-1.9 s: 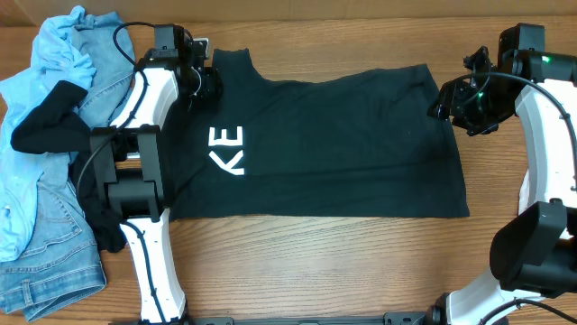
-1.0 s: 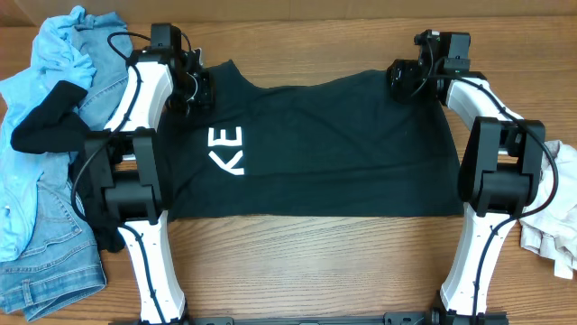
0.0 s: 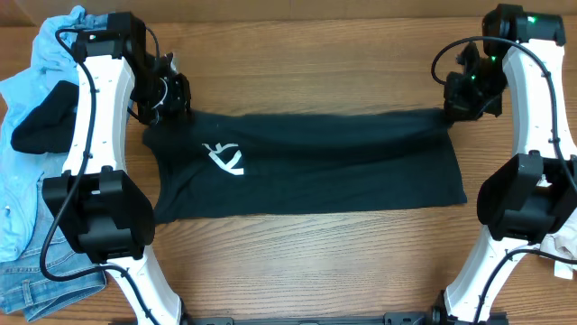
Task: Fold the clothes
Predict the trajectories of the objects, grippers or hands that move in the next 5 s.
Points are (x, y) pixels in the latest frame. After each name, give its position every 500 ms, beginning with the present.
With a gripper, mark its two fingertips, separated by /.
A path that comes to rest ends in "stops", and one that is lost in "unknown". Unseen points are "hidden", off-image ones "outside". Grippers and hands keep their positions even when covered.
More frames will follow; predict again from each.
dark T-shirt with white letters: (305, 164) (318, 173) (323, 177) (323, 177) (323, 177) (325, 179) (325, 179) (333, 176) (359, 165) (324, 172) (325, 171)
robot's left gripper: (193, 118)/(193, 118) (203, 180)/(204, 180) (206, 202)/(220, 198) (204, 201)/(222, 196) (206, 194)/(223, 189) (201, 195)/(222, 189) (191, 196)/(231, 186) (183, 170)/(224, 159) (179, 166)/(221, 154) stops
robot's right gripper: (448, 120)/(449, 120) (450, 153)/(453, 154) (449, 179)/(458, 181) (436, 165)/(446, 170) (451, 180)/(451, 180) (448, 174)/(467, 184) (440, 158)/(465, 168) (438, 166)/(439, 166) (457, 128)/(458, 129) (351, 153)/(353, 153) (346, 156)/(354, 154)

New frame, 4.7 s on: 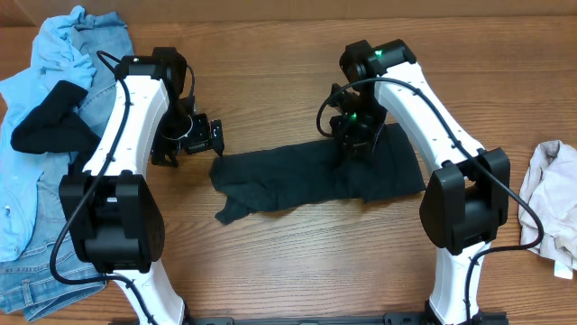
dark T-shirt with white letters: (324, 172) (325, 171) (325, 171) (327, 171) (289, 170) (286, 172) (303, 175) (306, 174) (310, 173) (317, 167) (342, 149)
robot's left gripper: (179, 166)/(221, 154) (183, 175)/(226, 161) (229, 199)/(265, 185) (229, 198)/(262, 187) (178, 185)/(179, 184) (285, 158)/(289, 158) (329, 148)/(342, 151) (265, 124)/(281, 125) (259, 150)/(274, 150) (253, 159)/(272, 159) (261, 161)/(275, 161)
robot's right gripper: (342, 158)/(349, 156) (389, 144)/(398, 143) (399, 143)/(408, 143) (399, 144)/(409, 145) (400, 145)/(409, 146) (400, 146)/(409, 146) (400, 146)/(409, 146) (359, 152)/(366, 152) (293, 173)/(294, 173) (323, 188)/(331, 189) (380, 145)/(394, 143)

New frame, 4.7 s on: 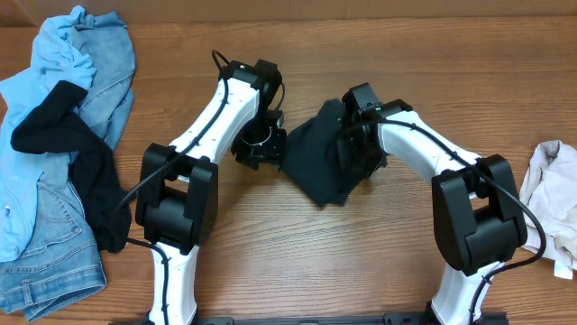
dark T-shirt with white letters: (330, 153) (351, 146) (350, 147) (347, 145) (378, 139) (463, 129) (547, 125) (569, 138) (560, 179) (557, 180) (554, 183)
robot's left gripper: (258, 168)/(278, 169) (259, 149)/(276, 150) (257, 151)/(275, 152) (255, 150)/(276, 152) stops
robot's right gripper: (349, 167)/(359, 167) (390, 123)/(414, 126) (371, 168)/(400, 180) (358, 154)/(383, 171) (365, 155)/(368, 157) (435, 119)/(437, 121) outside outside outside outside outside

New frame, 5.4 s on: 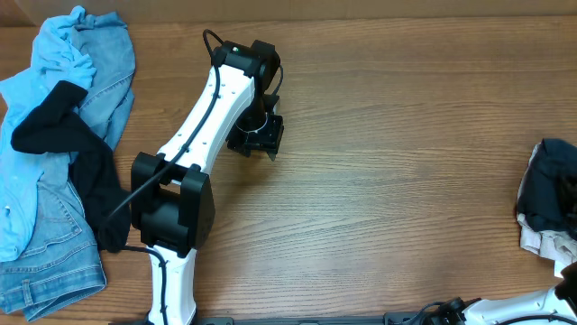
robot's left gripper: (250, 156)/(274, 157) (251, 123)/(277, 126) (167, 108)/(216, 99) (118, 204)/(172, 183) (112, 222)/(166, 199) (111, 223)/(165, 199) (112, 223)/(165, 199) (112, 223)/(165, 199) (124, 218)/(173, 202) (148, 194)/(194, 188) (149, 194)/(194, 188)
robot's right gripper: (563, 173)/(561, 181) (488, 84)/(502, 91) (399, 120)/(445, 123) (431, 164)/(483, 170) (427, 172)/(478, 179) (420, 180)/(469, 176) (404, 185)/(447, 181) stops

